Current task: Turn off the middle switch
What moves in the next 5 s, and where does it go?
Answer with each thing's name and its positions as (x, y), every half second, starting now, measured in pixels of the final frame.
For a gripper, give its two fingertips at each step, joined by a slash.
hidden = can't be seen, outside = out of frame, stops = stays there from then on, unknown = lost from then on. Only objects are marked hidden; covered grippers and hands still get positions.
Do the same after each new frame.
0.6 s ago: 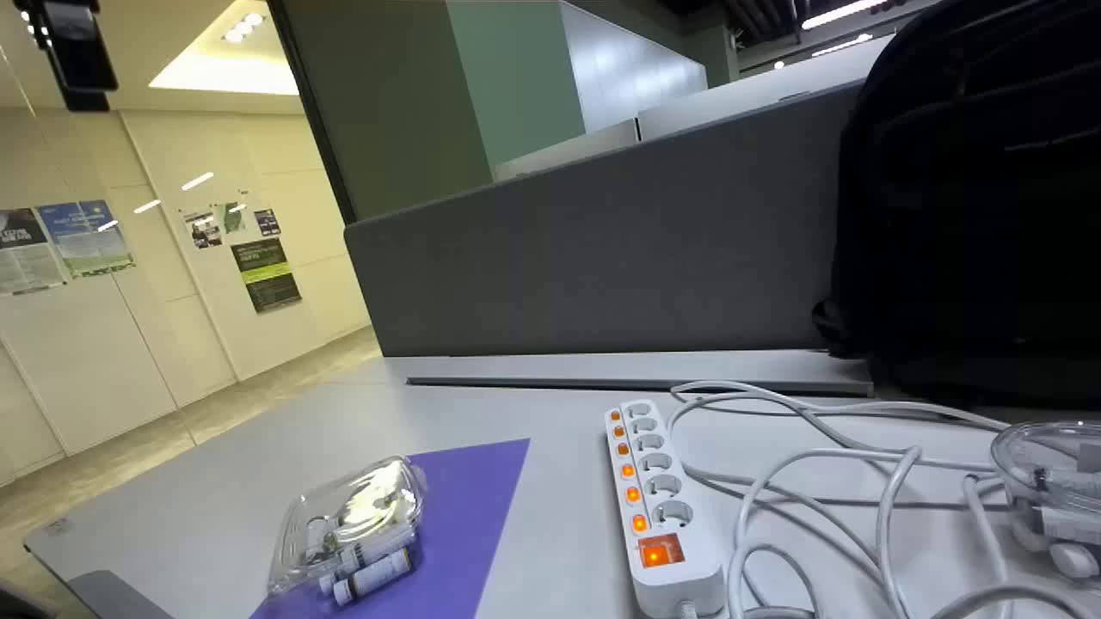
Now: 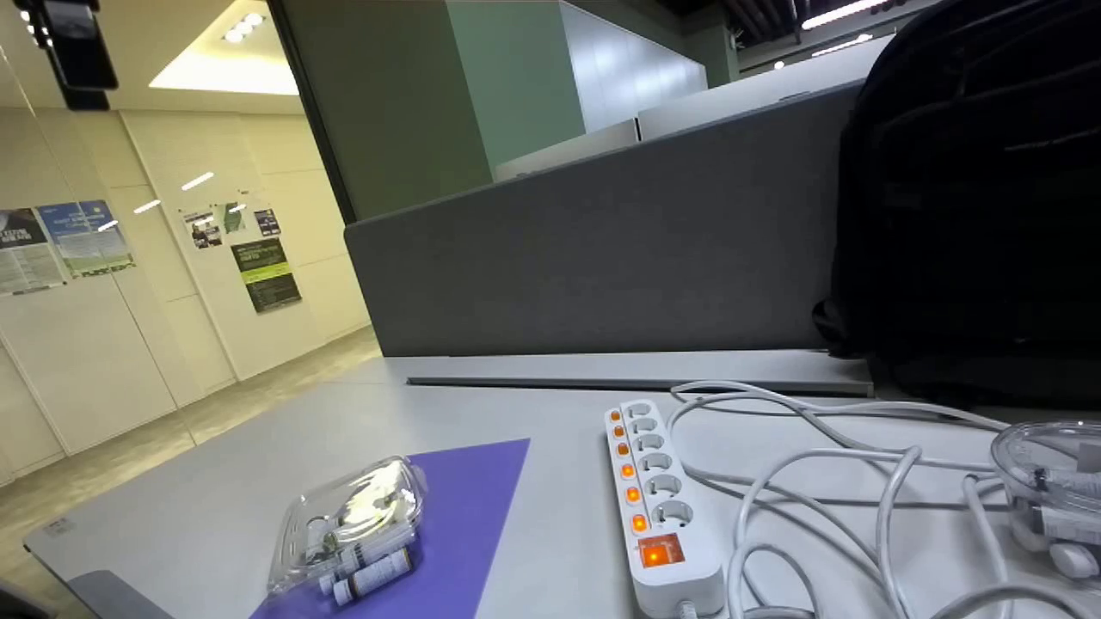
black robot gripper: (88, 108)/(93, 89) (198, 114)/(210, 97) (309, 120)/(328, 104) (414, 164)/(445, 158) (516, 233)/(561, 243) (598, 290)/(654, 313) (602, 302)/(656, 324) (612, 349)/(650, 365) (622, 396)/(643, 406) (629, 437)/(638, 442) (626, 454)/(635, 459)

